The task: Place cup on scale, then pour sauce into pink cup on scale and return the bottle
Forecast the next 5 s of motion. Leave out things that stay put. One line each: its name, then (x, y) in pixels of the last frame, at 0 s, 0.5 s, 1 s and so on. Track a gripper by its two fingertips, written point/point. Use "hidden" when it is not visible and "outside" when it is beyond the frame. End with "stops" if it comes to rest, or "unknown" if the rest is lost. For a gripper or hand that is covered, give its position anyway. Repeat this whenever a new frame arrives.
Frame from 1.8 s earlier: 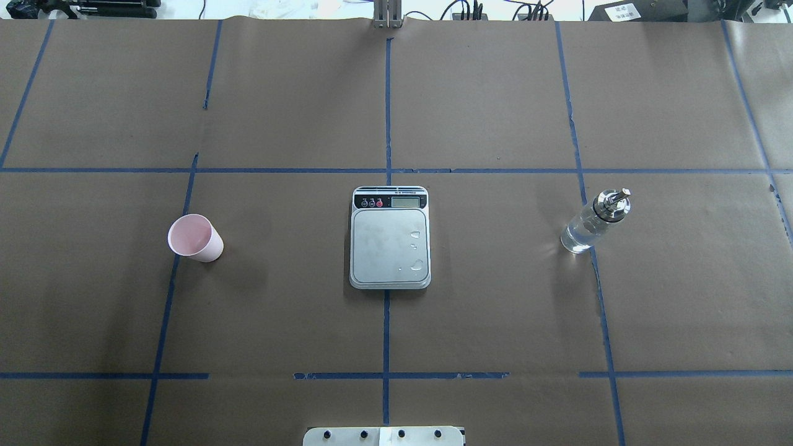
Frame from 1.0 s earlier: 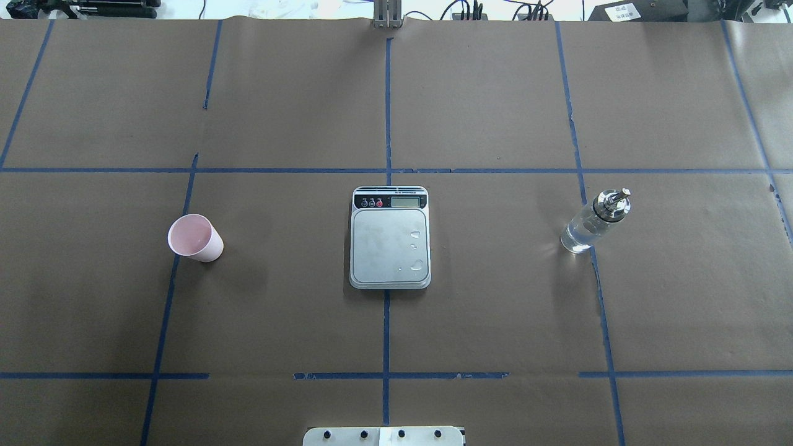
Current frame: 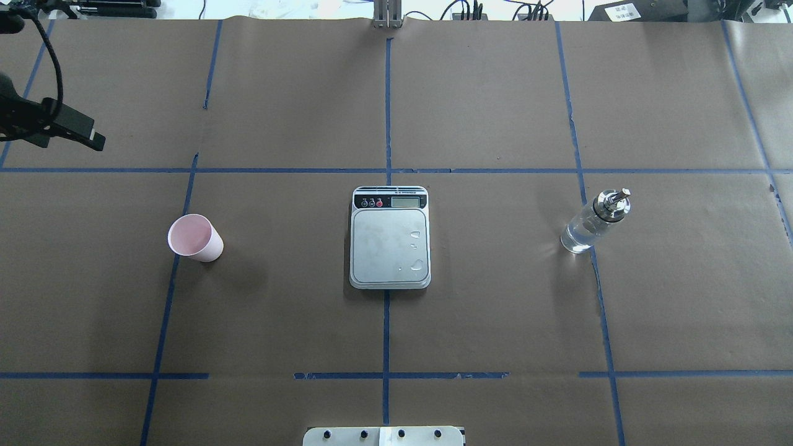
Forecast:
pink cup: (196, 238) (196, 238) (196, 238) (196, 238) (196, 238) (196, 239) (213, 231) (246, 216) (283, 205) (343, 219) (387, 230)
robot's left gripper: (47, 141)/(99, 145) (106, 195)/(158, 191) (127, 229)/(176, 220) (132, 244)/(181, 237) (143, 248)/(190, 242) (158, 249)/(191, 245) (181, 245)/(182, 245) (196, 225)/(198, 225) (261, 213)/(263, 212) (336, 224)/(338, 224) (367, 238)/(369, 237)
robot's right gripper: outside outside outside outside outside outside outside outside outside outside (772, 166)/outside

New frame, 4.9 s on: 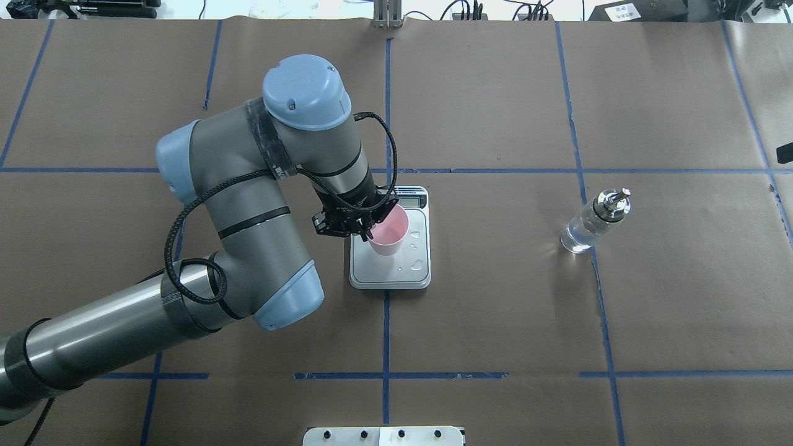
robot's left gripper: (365, 236)/(366, 235) (373, 248)/(375, 247) (372, 245)/(374, 244) (373, 240)/(375, 240) (365, 236)/(380, 231) (320, 189)/(370, 171) (244, 144)/(298, 129) (173, 134)/(228, 128) (136, 130)/(190, 129) (123, 130)/(177, 132) (88, 128)/(141, 136)
robot's right gripper: (775, 162)/outside (755, 179)/outside (746, 184)/outside (735, 190)/(789, 204) (716, 202)/(772, 217) (681, 227)/(739, 242) (632, 253)/(693, 265) (612, 267)/(673, 272) (608, 268)/(659, 267) (602, 265)/(651, 261) (582, 259)/(629, 253)

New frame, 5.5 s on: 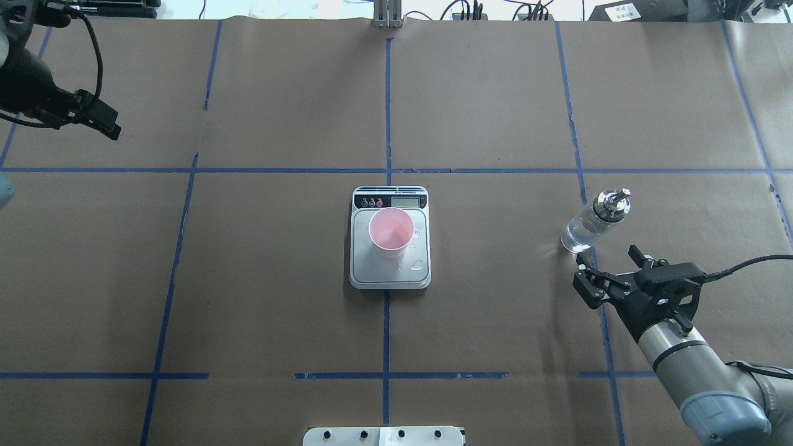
clear glass bottle with metal spout: (595, 222) (595, 222) (594, 221) (593, 219) (593, 218) (588, 208) (585, 185) (581, 161) (563, 148) (543, 135) (528, 139)
robot's left gripper: (51, 123)/(104, 135) (34, 120)/(88, 133) (13, 105)/(67, 121) (10, 103)/(66, 119) (9, 102)/(64, 118) (8, 99)/(64, 114) (6, 96)/(62, 111) outside/(50, 107) outside outside outside
robot's right gripper: (578, 257)/(626, 250) (584, 252)/(632, 245) (563, 238)/(610, 231) (560, 231)/(607, 224) (564, 223)/(610, 217) (553, 213)/(597, 207) (555, 191)/(587, 186) (552, 163)/(587, 154) (538, 145)/(573, 131) (520, 129)/(554, 109) (510, 146)/(540, 123)

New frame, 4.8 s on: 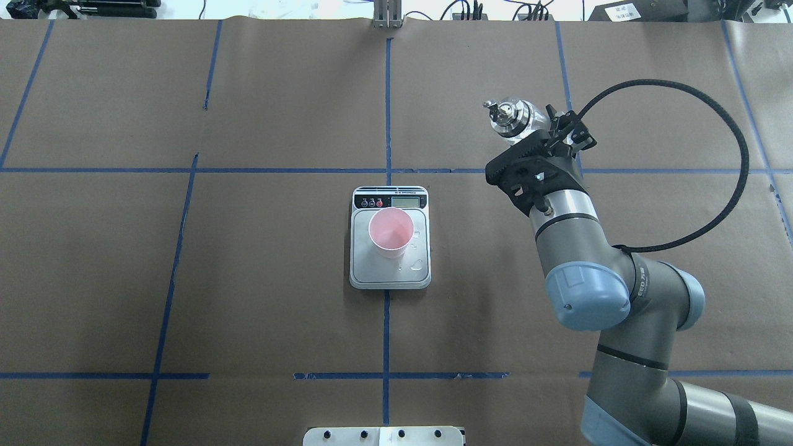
clear glass bottle with metal spout: (532, 129) (524, 152) (516, 174) (506, 189) (498, 194) (493, 193) (488, 191) stops
robot's right gripper: (515, 136)/(547, 113) (506, 156)/(535, 132) (505, 171)/(529, 148) (498, 186)/(518, 165) (493, 187)/(509, 167) (495, 184)/(505, 164) (490, 184)/(497, 164) (485, 181)/(489, 162) stops

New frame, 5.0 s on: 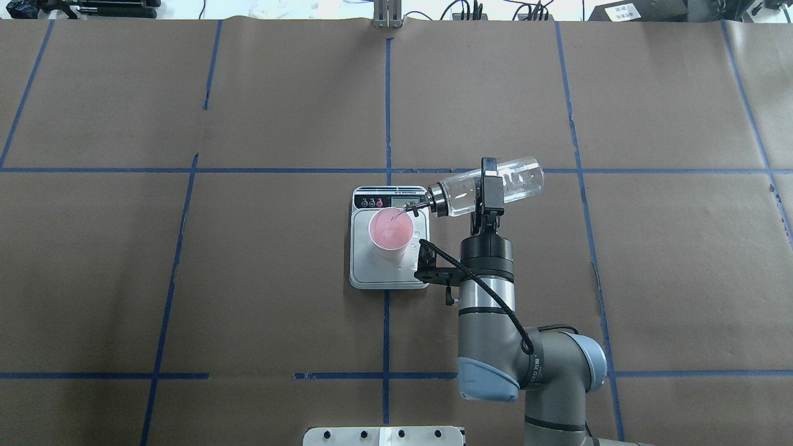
clear glass bottle with metal spout: (483, 188) (482, 188) (478, 186) (473, 185) (502, 170) (544, 150) (576, 147) (601, 157) (609, 175) (607, 189) (608, 196)
robot's right gripper: (482, 179)/(489, 159) (481, 179)/(489, 159) (474, 177)/(490, 157) (465, 177)/(492, 157) (474, 164)/(508, 149) (527, 144)/(562, 135) (550, 149)/(584, 150) (579, 158)/(611, 162) (582, 168)/(614, 172) (579, 180)/(612, 182) (582, 187)/(615, 190)

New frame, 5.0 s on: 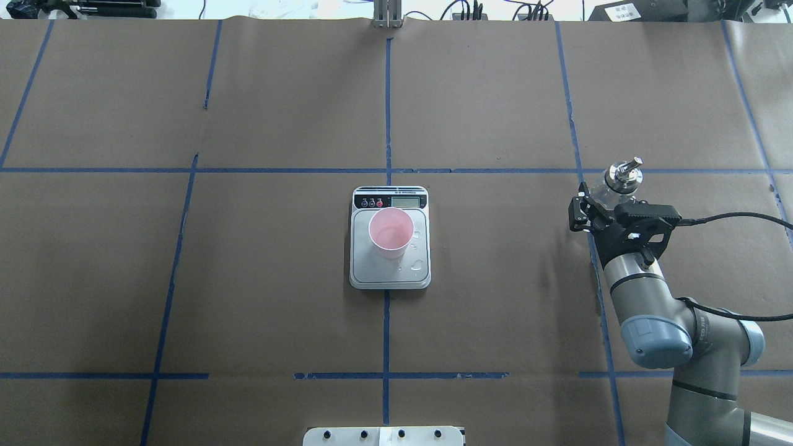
robot's right gripper: (582, 188)/(615, 190) (583, 189)/(615, 191) (586, 193)/(618, 195) (584, 194)/(616, 196) (582, 196)/(614, 198) (583, 198)/(615, 200) (583, 199)/(616, 200) (579, 200)/(621, 202) (579, 208)/(624, 209) (590, 228)/(637, 228) (610, 244)/(659, 241)

